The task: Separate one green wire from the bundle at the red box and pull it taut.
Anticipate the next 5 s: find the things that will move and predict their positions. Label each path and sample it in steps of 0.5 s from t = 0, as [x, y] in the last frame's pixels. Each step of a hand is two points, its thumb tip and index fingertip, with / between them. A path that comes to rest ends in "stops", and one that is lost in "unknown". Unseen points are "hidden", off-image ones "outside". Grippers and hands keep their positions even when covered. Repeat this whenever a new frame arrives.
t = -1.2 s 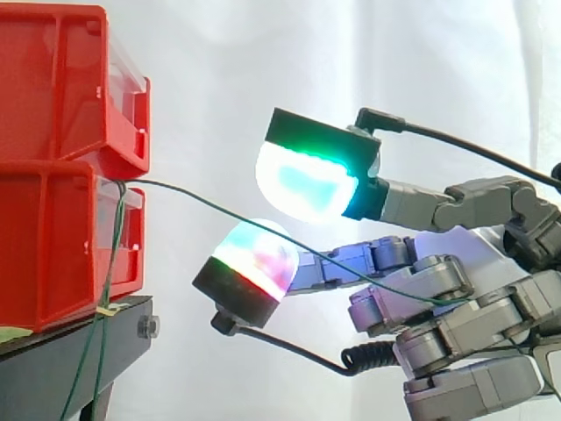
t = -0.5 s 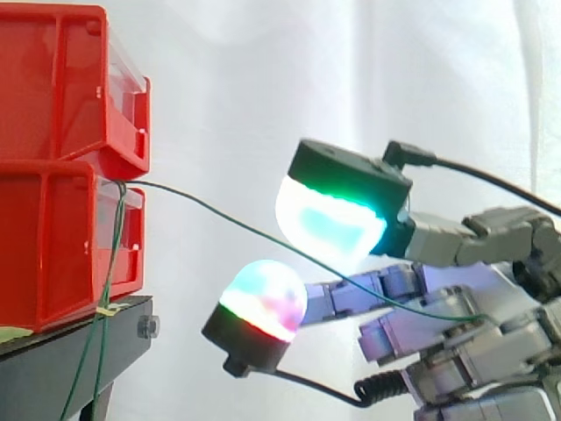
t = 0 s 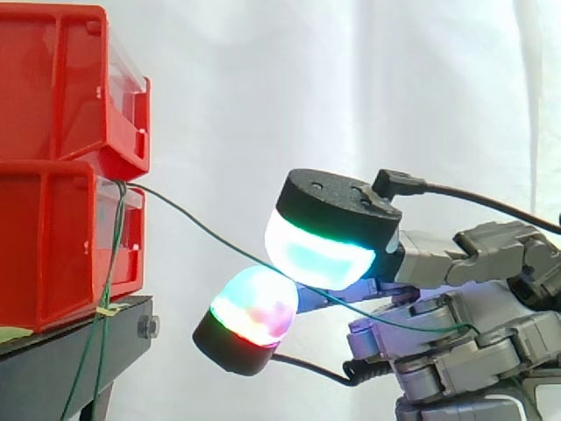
green wire: [326, 296] [321, 315] [322, 305] [328, 275] [330, 263] [331, 252] [331, 242] [329, 238] [327, 233] stops
five-fingered robot hand: [302, 270]/[268, 282] [288, 293]/[268, 300] [280, 279]/[263, 285] [276, 247]/[262, 255] [287, 240]/[274, 252] [298, 232]/[288, 245] [307, 224]/[300, 239] [309, 218]/[299, 232] [311, 212]/[298, 224] [312, 206]/[299, 218] [312, 201]/[299, 213]

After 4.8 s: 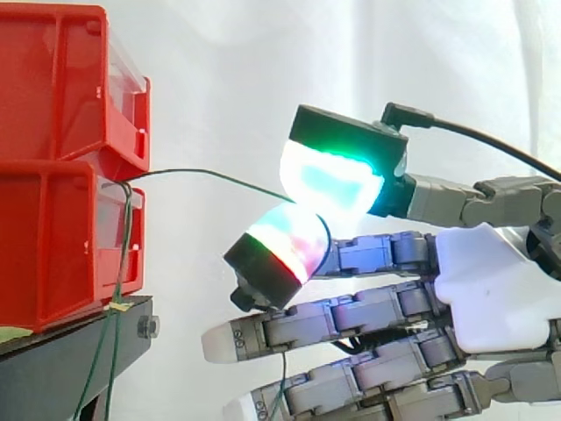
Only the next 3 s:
green wire: [327, 230] [327, 228] [329, 237] [330, 237] [353, 231] [352, 211] [351, 206]
five-fingered robot hand: [313, 203]/[300, 215] [311, 198]/[299, 211] [311, 201]/[299, 213] [312, 202]/[300, 214] [343, 214]/[331, 225] [340, 193]/[329, 205] [338, 187]/[327, 199]

